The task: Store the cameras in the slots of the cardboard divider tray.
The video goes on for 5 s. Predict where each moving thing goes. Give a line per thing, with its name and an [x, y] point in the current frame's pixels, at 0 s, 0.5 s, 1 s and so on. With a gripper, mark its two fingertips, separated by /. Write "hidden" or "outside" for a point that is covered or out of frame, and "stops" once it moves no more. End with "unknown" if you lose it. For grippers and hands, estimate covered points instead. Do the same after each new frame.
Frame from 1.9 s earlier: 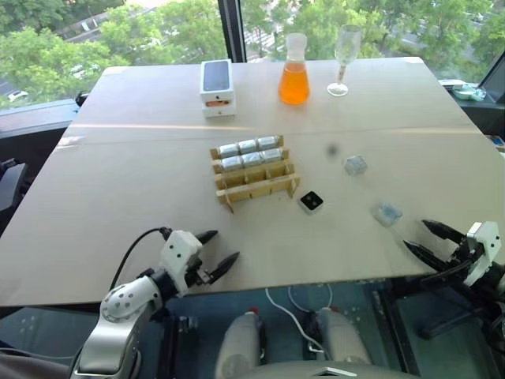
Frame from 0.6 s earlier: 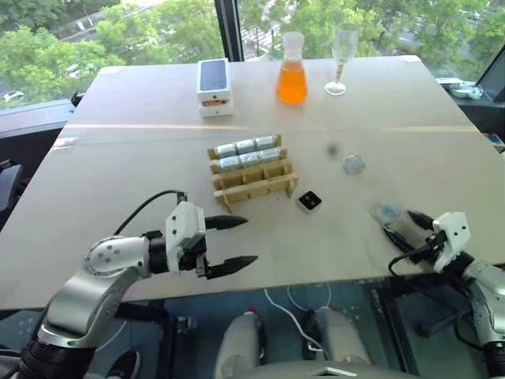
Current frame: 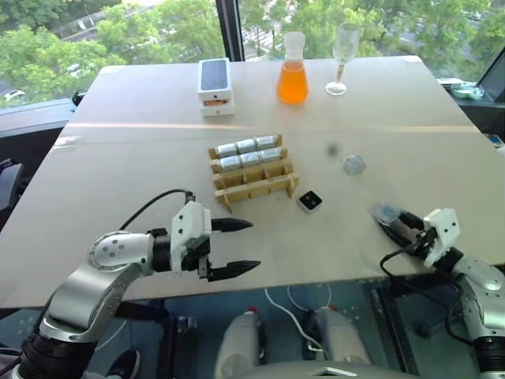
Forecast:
small silver camera with bluish face: [386, 214] [319, 173] [273, 179] [259, 187] [261, 185] [224, 173] [225, 165] [230, 165] [229, 171] [229, 174] [231, 176]
left gripper: [253, 225]/[261, 262] [253, 172]/[266, 200] [260, 159]/[272, 183] [263, 171]/[270, 196] [263, 179]/[270, 195] [228, 169]/[234, 182] [229, 162]/[234, 173] [233, 162]/[239, 173] [232, 167]/[238, 178] [232, 169]/[237, 184] [233, 167]/[237, 190]
right gripper: [396, 210]/[377, 220] [326, 161]/[315, 185] [271, 169]/[274, 188] [255, 177]/[262, 194] [256, 175]/[267, 196] [302, 183]/[295, 220] [324, 211]/[309, 249] [330, 213]/[312, 250] [333, 211]/[316, 247] [336, 207]/[318, 244] [337, 203]/[318, 239]

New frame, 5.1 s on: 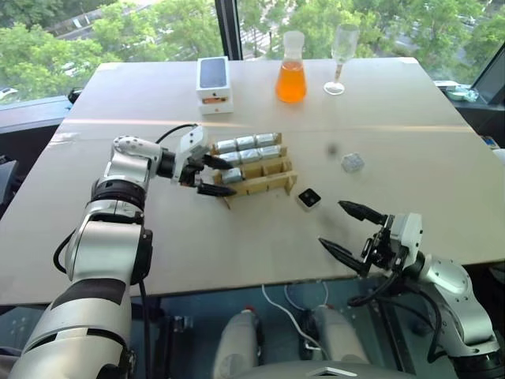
small silver camera with black face: [309, 199] [308, 199] [308, 199] [291, 196] [269, 193] [257, 200] [255, 199] [256, 193] [253, 165] [250, 167] [250, 169]
left gripper: [234, 167]/[237, 192] [225, 182]/[233, 210] [216, 202]/[230, 233] [235, 192]/[247, 221] [260, 175]/[267, 202] [255, 179]/[256, 208] [257, 186]/[256, 206] [255, 184]/[254, 195] [250, 154]/[256, 168] [247, 157]/[253, 170] [248, 159]/[254, 174]
right gripper: [338, 202]/[318, 238] [329, 198]/[309, 224] [320, 192]/[297, 206] [295, 187]/[286, 204] [266, 181]/[272, 202] [254, 189]/[261, 205] [250, 189]/[259, 205] [268, 188]/[274, 217] [334, 202]/[317, 236] [352, 208]/[332, 240] [350, 205]/[329, 238]

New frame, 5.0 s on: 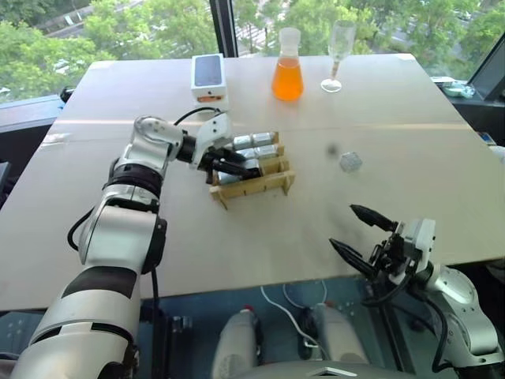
small silver camera with grey face: [350, 162] [347, 161] [347, 161] [341, 158] [335, 154] [285, 178] [283, 178] [277, 175] [274, 152] [267, 160] [267, 166]
left gripper: [248, 159]/[254, 174] [255, 126]/[261, 156] [241, 157]/[260, 187] [248, 158]/[265, 188] [254, 158]/[270, 188] [282, 152]/[286, 181] [281, 165]/[286, 181] [279, 163]/[283, 178] [275, 141]/[281, 155] [264, 147]/[272, 161] [266, 155]/[273, 168]
right gripper: [350, 205]/[329, 238] [361, 182]/[332, 203] [353, 160]/[331, 172] [346, 153]/[328, 167] [339, 146]/[324, 162] [276, 167]/[284, 186] [275, 166]/[283, 186] [289, 151]/[283, 189] [339, 204]/[316, 232] [347, 207]/[320, 234] [348, 202]/[321, 231]

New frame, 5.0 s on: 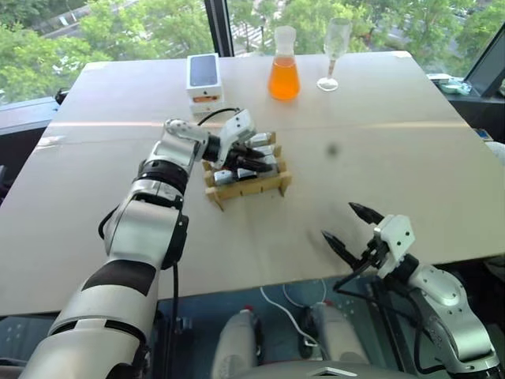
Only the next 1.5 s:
left gripper: [266, 155]/[273, 168] [265, 158]/[271, 172] [254, 152]/[262, 172] [211, 185]/[230, 202]
right gripper: [348, 202]/[321, 231] [348, 199]/[321, 228] [352, 202]/[325, 230] [373, 206]/[350, 231]

